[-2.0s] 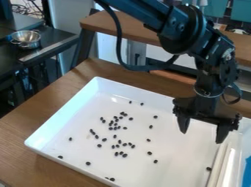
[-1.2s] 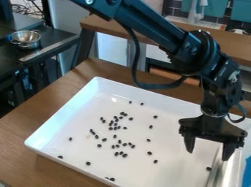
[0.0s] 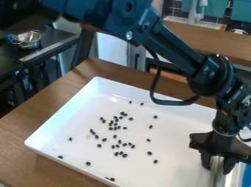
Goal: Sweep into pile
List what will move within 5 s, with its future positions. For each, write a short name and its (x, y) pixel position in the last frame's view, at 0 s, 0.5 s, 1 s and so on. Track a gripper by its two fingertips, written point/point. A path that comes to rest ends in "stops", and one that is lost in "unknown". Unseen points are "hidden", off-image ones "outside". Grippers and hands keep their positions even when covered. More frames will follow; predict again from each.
silver metal bar: (217, 168) (205, 167) (188, 163) (146, 159) (104, 155) (78, 150) (119, 142) (155, 136) (167, 141) (153, 131) (129, 126)
black beans: (117, 137) (117, 137) (117, 137) (107, 137) (96, 137) (87, 138) (84, 141) (81, 143) (81, 143) (82, 141) (82, 139)
white tray: (147, 141) (147, 141) (147, 141) (146, 142) (144, 144) (143, 146) (141, 148) (139, 149) (139, 149) (140, 148) (142, 146)
black robot gripper: (207, 169)/(226, 174) (196, 167)/(214, 172) (181, 162)/(197, 168) (140, 157)/(155, 163) (98, 153)/(113, 158) (73, 147)/(88, 153) (113, 139)/(129, 143) (147, 134)/(164, 137) (159, 139)/(175, 142) (145, 131)/(160, 133) (122, 126)/(136, 127)

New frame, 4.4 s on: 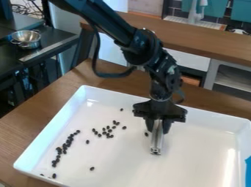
silver metal bar: (158, 132) (134, 127) (110, 123) (103, 123) (107, 126) (121, 134) (135, 158) (123, 172) (102, 172) (84, 159) (62, 155)
black beans: (82, 142) (82, 139) (81, 137) (78, 137) (73, 140) (68, 143) (68, 143) (67, 144) (65, 147) (65, 147) (59, 150)
white tray: (140, 148) (142, 146) (144, 144) (143, 144) (142, 146) (140, 147) (140, 147) (140, 148) (138, 151) stops
black robot gripper: (150, 132)/(165, 134) (127, 127)/(141, 129) (103, 123)/(117, 123) (95, 123)/(110, 123) (98, 126)/(114, 128) (112, 134)/(129, 136) (127, 155)/(144, 158) (115, 169)/(131, 173) (96, 169)/(112, 175) (78, 153)/(94, 158) (58, 149)/(74, 154)

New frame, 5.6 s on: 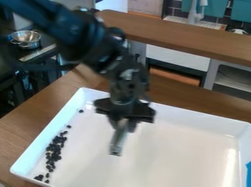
silver metal bar: (121, 131) (132, 126) (124, 124) (110, 124) (93, 125) (88, 127) (127, 123) (132, 123) (122, 126) (115, 129) (90, 132)
black robot gripper: (115, 129)/(131, 132) (126, 125)/(141, 128) (118, 123)/(132, 126) (105, 123)/(119, 125) (86, 124)/(101, 126) (81, 128)/(96, 128) (121, 122)/(136, 123) (126, 123)/(140, 124) (116, 125)/(131, 126) (108, 127)/(123, 129) (82, 130)/(97, 132)

